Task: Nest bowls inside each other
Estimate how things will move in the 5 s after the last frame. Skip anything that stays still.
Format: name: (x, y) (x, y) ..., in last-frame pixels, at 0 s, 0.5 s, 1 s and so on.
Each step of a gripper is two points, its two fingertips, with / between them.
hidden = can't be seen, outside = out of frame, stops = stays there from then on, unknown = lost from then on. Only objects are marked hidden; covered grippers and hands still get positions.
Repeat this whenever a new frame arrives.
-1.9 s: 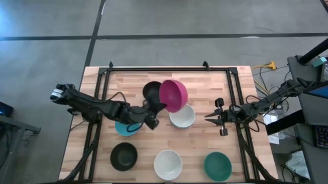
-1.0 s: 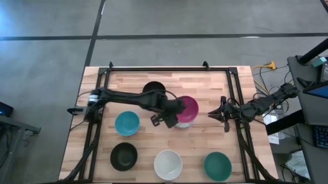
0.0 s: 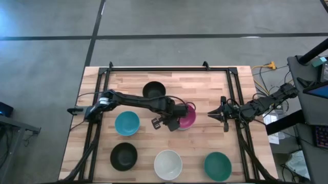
robot's left gripper: (171, 121)/(171, 121) (171, 120)/(171, 120) (174, 120)/(171, 122) (175, 122)/(175, 122) (174, 122)/(174, 122) (174, 123)/(174, 123) (174, 121)/(174, 121) (167, 106)/(167, 106) (150, 90)/(150, 92) (152, 98)/(152, 104) (153, 99)/(154, 105)

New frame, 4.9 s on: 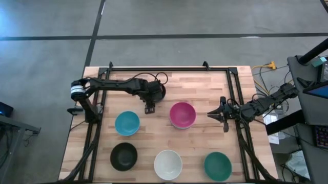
black bowl: (154, 92) (154, 92) (153, 92) (152, 90) (156, 92) (167, 99) (175, 105) (183, 111) (184, 114) stops
robot's left gripper: (153, 99)/(154, 105) (153, 100)/(153, 104) (152, 101)/(152, 103) (151, 101)/(151, 101) (155, 98)/(155, 98) (164, 108)/(164, 108) (176, 113)/(176, 113) (173, 118)/(173, 118) (174, 121)/(174, 121) stops

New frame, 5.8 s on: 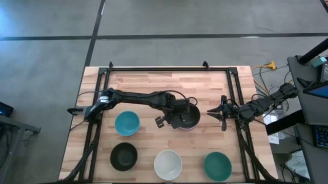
robot's left gripper: (177, 120)/(176, 121) (178, 118)/(176, 120) (176, 119)/(176, 119) (179, 114)/(179, 114) (180, 116)/(180, 116) (180, 110)/(180, 110) stops
robot's right gripper: (207, 113)/(207, 112) (207, 113)/(207, 112) (207, 113)/(207, 112) (206, 113)/(206, 112) (204, 116)/(204, 114) (200, 115)/(200, 113) (195, 115)/(195, 113) stops

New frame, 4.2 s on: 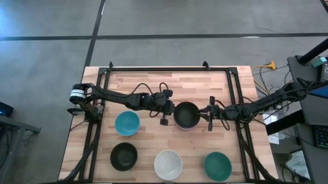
dark green bowl: (218, 166) (218, 166) (218, 166) (218, 166) (218, 166) (218, 166) (218, 166) (218, 167) (220, 167) (210, 150) (190, 115)
robot's left gripper: (179, 110)/(179, 110) (179, 110)/(179, 110) (179, 107)/(179, 107) (167, 127)/(167, 127) (157, 132)/(157, 132) stops
robot's right gripper: (195, 113)/(195, 111) (195, 113)/(195, 111) (195, 112)/(195, 111) (195, 127)/(195, 125) (210, 147)/(207, 143) (213, 158)/(211, 153) (211, 158)/(210, 153) (211, 155)/(211, 154) (212, 154)/(212, 154) (204, 136)/(204, 136) (192, 99)/(192, 99)

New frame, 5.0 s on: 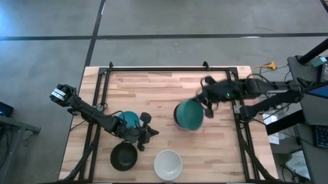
robot's left gripper: (159, 132)/(159, 132) (159, 132)/(159, 132) (159, 132)/(159, 132) (159, 132)/(159, 132) (159, 132)/(159, 132) (159, 133)/(159, 133) (159, 133)/(159, 133) (159, 133)/(159, 133) (159, 133)/(159, 133) (149, 121)/(149, 124) (137, 124)/(138, 130)
robot's right gripper: (192, 99)/(192, 99) (192, 101)/(192, 100) (189, 103)/(189, 103) (186, 103)/(186, 103) (186, 104)/(186, 104) (186, 104)/(186, 104) (187, 104)/(187, 102) (192, 101)/(192, 98) (198, 124)/(197, 122) (204, 139)/(203, 137) (203, 138)/(202, 135)

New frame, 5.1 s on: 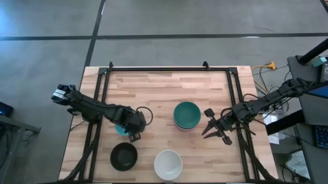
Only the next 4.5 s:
light blue bowl: (127, 123) (127, 123) (127, 123) (127, 123) (138, 118) (156, 111) (175, 103) (186, 104) (192, 111) (189, 114)
robot's left gripper: (135, 124)/(137, 130) (128, 126)/(130, 131) (134, 127)/(136, 132) (133, 130)/(134, 134) (133, 129)/(133, 129) (151, 106)/(151, 106) (173, 104)/(173, 105) (177, 112)/(177, 112) (179, 117)/(179, 117) (176, 121)/(176, 121)
robot's right gripper: (203, 138)/(202, 135) (203, 138)/(202, 135) (203, 138)/(202, 135) (203, 138)/(202, 135) (203, 138)/(202, 135) (203, 138)/(202, 136) (203, 134)/(201, 132) (205, 116)/(205, 114) (209, 111)/(209, 109) (209, 108)/(209, 106)

